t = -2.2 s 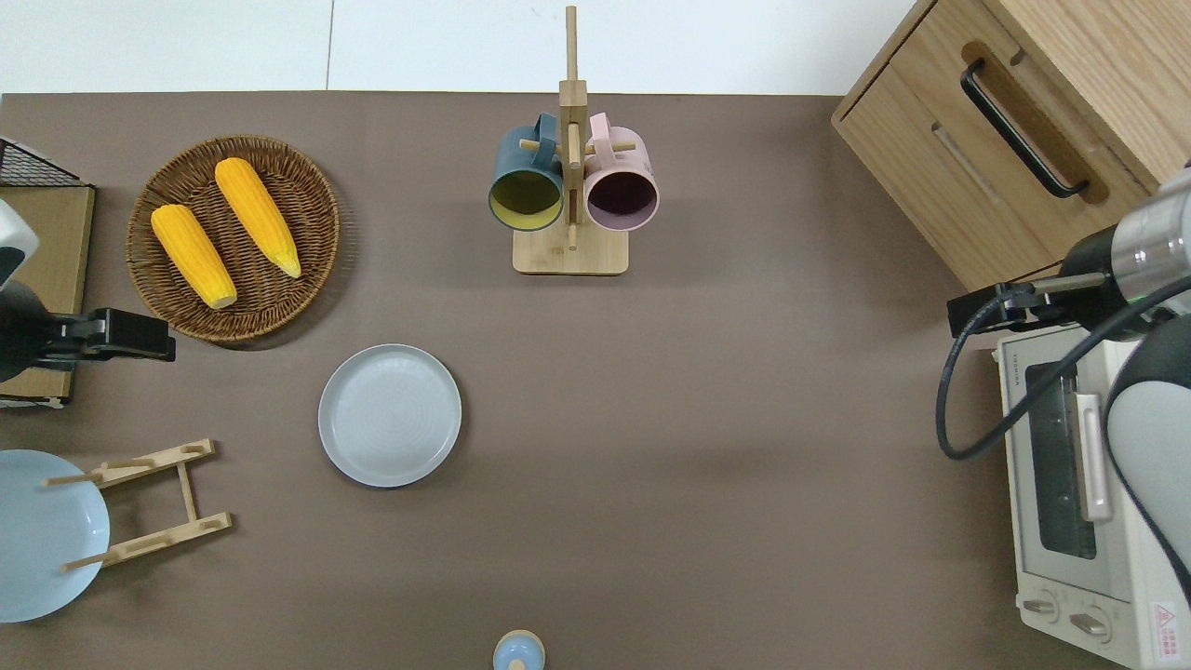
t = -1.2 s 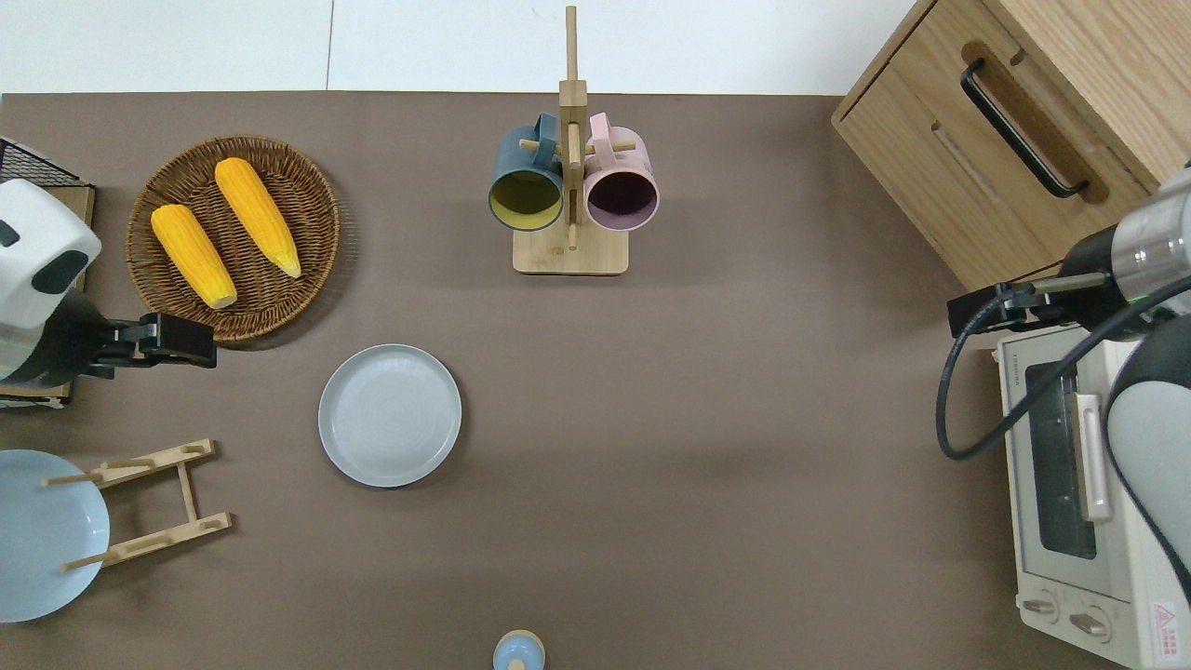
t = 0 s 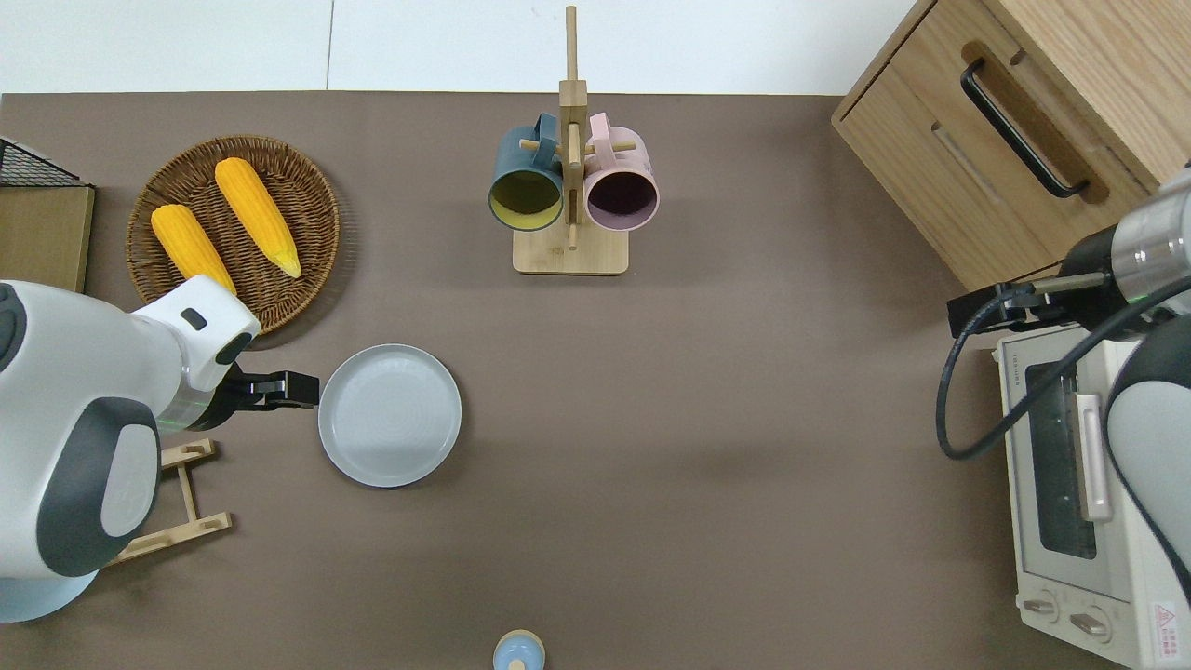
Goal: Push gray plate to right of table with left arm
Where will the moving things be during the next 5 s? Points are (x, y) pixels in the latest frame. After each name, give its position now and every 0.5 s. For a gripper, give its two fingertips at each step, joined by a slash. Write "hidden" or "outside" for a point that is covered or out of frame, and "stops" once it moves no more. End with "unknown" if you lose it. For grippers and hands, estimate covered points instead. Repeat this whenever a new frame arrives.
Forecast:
gray plate: (389, 415) (389, 415) (389, 415) (389, 415) (389, 415) (390, 418) (397, 427) (421, 430) (462, 435) (521, 448) (574, 455)
robot's left gripper: (308, 405)/(228, 413) (321, 417)/(246, 423) (340, 429)/(270, 435) (353, 442)/(287, 447) (356, 444)/(295, 449) (332, 443)/(325, 444) (330, 442)/(328, 442) (356, 443)/(355, 444) (399, 452)/(398, 452) (456, 466)/(455, 467) (509, 477)/(508, 477)

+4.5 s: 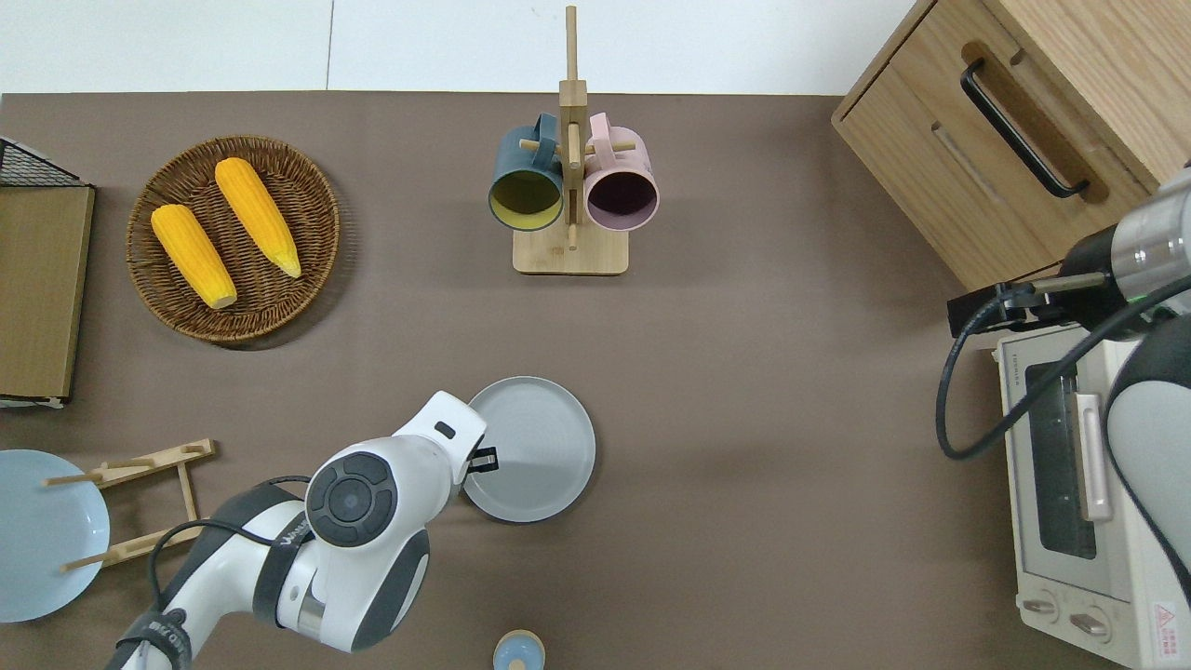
gray plate: (525, 448) (578, 455) (632, 463) (692, 474) (735, 472) (766, 468) stops
robot's left gripper: (460, 467)/(459, 467) (512, 477)/(511, 477) (565, 487)/(564, 487) (625, 499)/(624, 500) (668, 498)/(667, 498) (707, 495)/(706, 495) (719, 486)/(697, 494) (727, 465)/(664, 486) (643, 440)/(573, 456) (467, 431)/(390, 437) (323, 430)/(241, 428)

